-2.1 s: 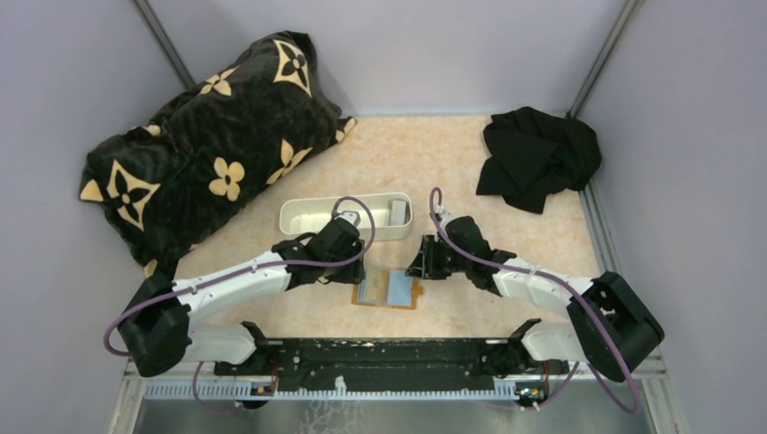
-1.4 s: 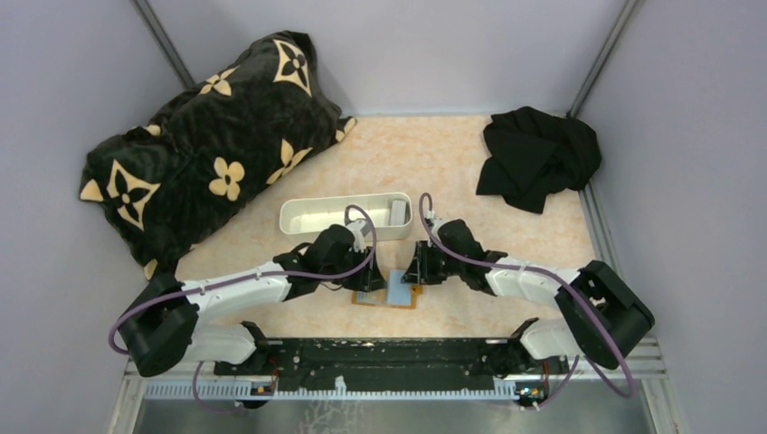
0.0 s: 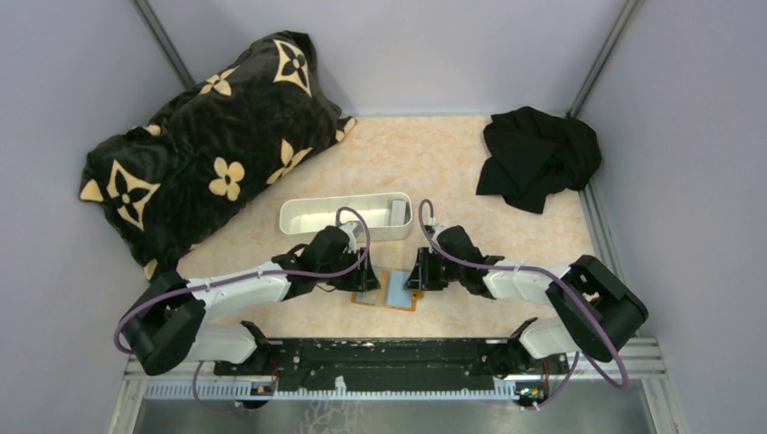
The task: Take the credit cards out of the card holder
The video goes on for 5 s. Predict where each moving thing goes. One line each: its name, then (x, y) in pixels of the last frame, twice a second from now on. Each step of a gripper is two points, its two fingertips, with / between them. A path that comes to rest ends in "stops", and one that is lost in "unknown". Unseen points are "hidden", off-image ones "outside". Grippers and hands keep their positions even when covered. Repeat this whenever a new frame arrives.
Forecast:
gold card with black stripe: (373, 287) (372, 287) (372, 287) (375, 287) (380, 287) (386, 288) (394, 290) stops
robot's left gripper: (364, 283)/(379, 285) (362, 282)/(378, 284) (361, 282)/(377, 284) (366, 280)/(381, 282) (373, 279)/(387, 280) (385, 279)/(399, 280) (394, 285)/(408, 287) (368, 269)/(382, 269) (366, 277)/(379, 277) (376, 269)/(389, 269) (384, 279)/(395, 279)
robot's right gripper: (404, 287)/(408, 287) (404, 286)/(407, 286) (402, 286)/(406, 286) (402, 286)/(406, 286) (402, 286)/(406, 286) (402, 286)/(406, 286) (417, 274)/(420, 274) (401, 281)/(405, 280) (390, 280)/(394, 279) (405, 291)/(409, 291) (412, 293)/(415, 293)

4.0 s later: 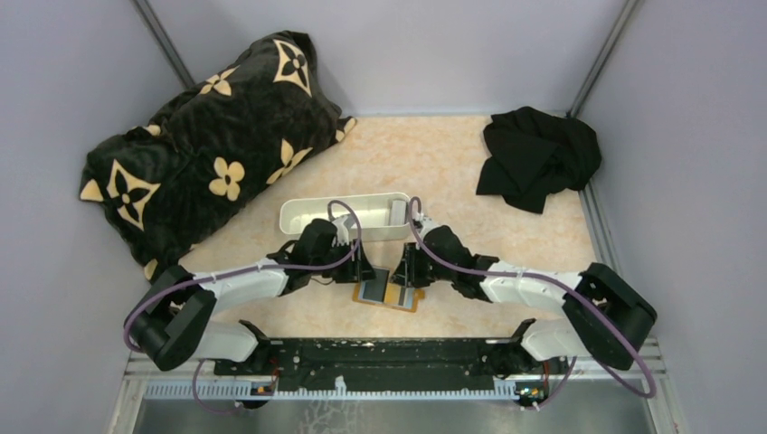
robot's left gripper: (366, 277)/(379, 276) (377, 270)/(389, 270) (384, 280)/(395, 279) (384, 283)/(395, 282) (385, 290)/(396, 290) (388, 293)/(393, 292) (389, 294)/(389, 294) (374, 287)/(374, 287) (367, 285)/(369, 285) (368, 283)/(374, 282) (376, 283)/(381, 281)
robot's right gripper: (390, 279)/(394, 279) (406, 291)/(410, 291) (412, 294)/(415, 294) (409, 292)/(412, 292) (408, 292)/(411, 292) (407, 292)/(410, 292) (407, 291)/(410, 291) (404, 290)/(407, 290) stops

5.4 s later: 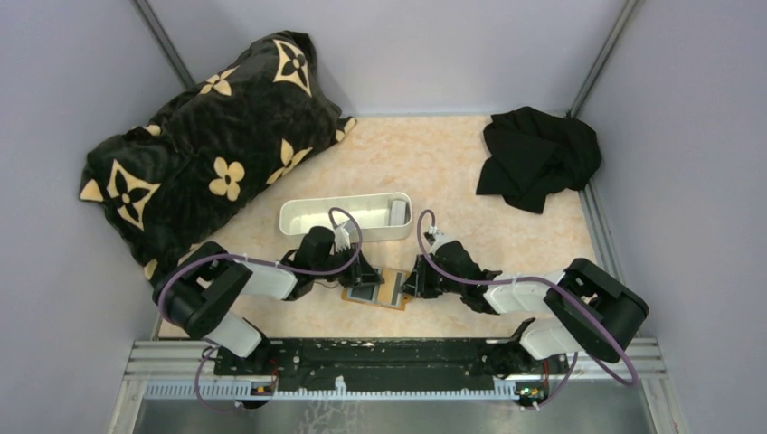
gold card with black stripe: (389, 288) (389, 288) (380, 288) (370, 286) stops
robot's left gripper: (382, 282)/(384, 281) (383, 282)/(383, 282) (365, 281)/(365, 281) (359, 270)/(359, 270) (352, 273)/(360, 272) (353, 282)/(360, 280) stops
robot's right gripper: (401, 289)/(403, 289) (401, 289)/(404, 289) (402, 289)/(404, 289) (401, 289)/(404, 289) (400, 288)/(404, 288) (389, 281)/(390, 281) (396, 281)/(400, 280) (390, 272)/(390, 272) (380, 285)/(380, 285) stops

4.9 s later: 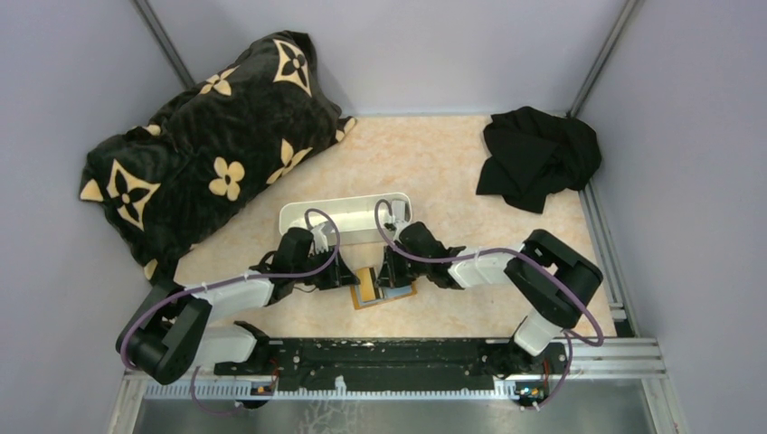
gold card with black stripe: (369, 283) (369, 283) (369, 283) (369, 283) (368, 283) (364, 284) (357, 285) (358, 277) (362, 213) (366, 199) (378, 209)
robot's left gripper: (352, 282)/(359, 281) (352, 282)/(359, 281) (352, 282)/(360, 281) (353, 282)/(360, 281) (354, 282)/(361, 281) (354, 282)/(361, 281) (352, 288)/(353, 288) (354, 279)/(354, 279) (358, 217)/(358, 217) (365, 200)/(365, 200) (376, 209)/(376, 209)
robot's right gripper: (375, 285)/(375, 285) (368, 289)/(368, 289) (374, 286)/(374, 286) (384, 287)/(384, 287) (378, 290)/(378, 290) (374, 290)/(374, 290) (367, 288)/(367, 288) (371, 284)/(371, 284) (392, 251)/(394, 250) (420, 237)/(422, 237) (427, 249)/(428, 249)

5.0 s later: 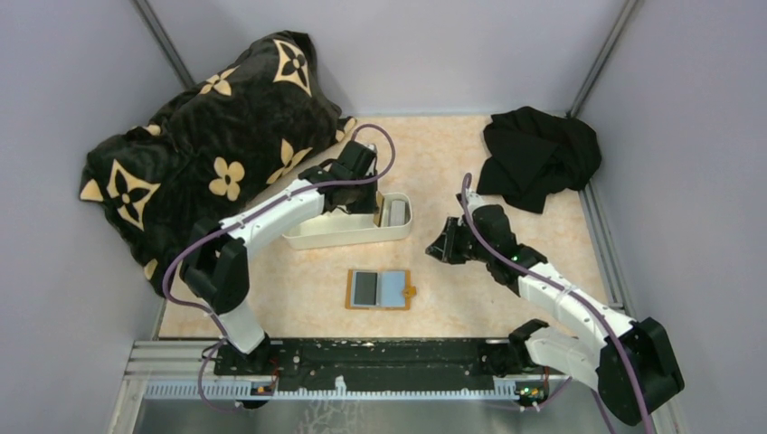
gold card with black stripe: (379, 210) (384, 213) (388, 214) (393, 215) (399, 215) (401, 215) (403, 216) (407, 216) hidden hidden hidden
white oblong tray: (345, 219) (345, 219) (345, 219) (349, 220) (355, 221) (360, 221) stops
grey card stack: (398, 212) (398, 212) (398, 212) (401, 212) (407, 212) (412, 213) (415, 213) (415, 213) hidden hidden (415, 213)
robot's left gripper: (376, 210)/(376, 210) (383, 214)/(383, 214) (387, 218)/(387, 218) (390, 220)/(391, 220) (400, 217)/(402, 217) (403, 214)/(403, 214) (401, 218)/(401, 218) (405, 216)/(406, 216) (413, 219)/(418, 220) (418, 215)/(422, 216) (390, 241)/(390, 241)
robot's right gripper: (427, 249)/(429, 249) (430, 257)/(432, 257) (433, 261)/(434, 261) (433, 264)/(434, 264) (432, 265)/(434, 265) (431, 265)/(433, 265) (430, 266)/(431, 266) (430, 269)/(432, 269) (432, 272)/(433, 271) (430, 273)/(432, 273) (421, 270)/(423, 269)

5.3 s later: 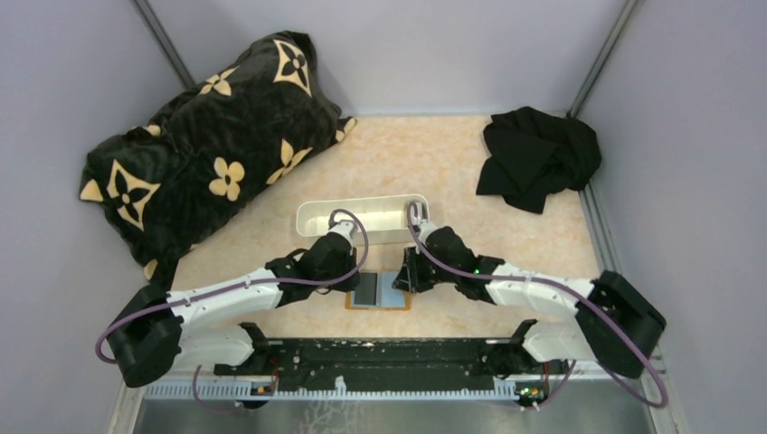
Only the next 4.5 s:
tan card holder with blue sleeves: (380, 289) (387, 288) (394, 288) (398, 288) stops
black card: (366, 289) (373, 288) (381, 287) (385, 287) (385, 287) (388, 287) (393, 286) (399, 276) (406, 263) (411, 254)
robot's left gripper: (361, 279)/(361, 279) (354, 285)/(354, 285) (363, 287)/(363, 287) (371, 284)/(371, 284) (373, 281)/(375, 281) (378, 289)/(378, 289) (385, 288)/(385, 288) (391, 287)/(391, 287) (391, 285)/(393, 285) (374, 265)/(390, 268)
robot's right gripper: (393, 284)/(396, 283) (379, 276)/(382, 275) (380, 283)/(387, 282) (383, 286)/(390, 285) (391, 280)/(395, 279) (393, 285)/(401, 284) (394, 288)/(401, 288) (402, 284)/(402, 284) (418, 278)/(418, 278) (409, 226)/(409, 226)

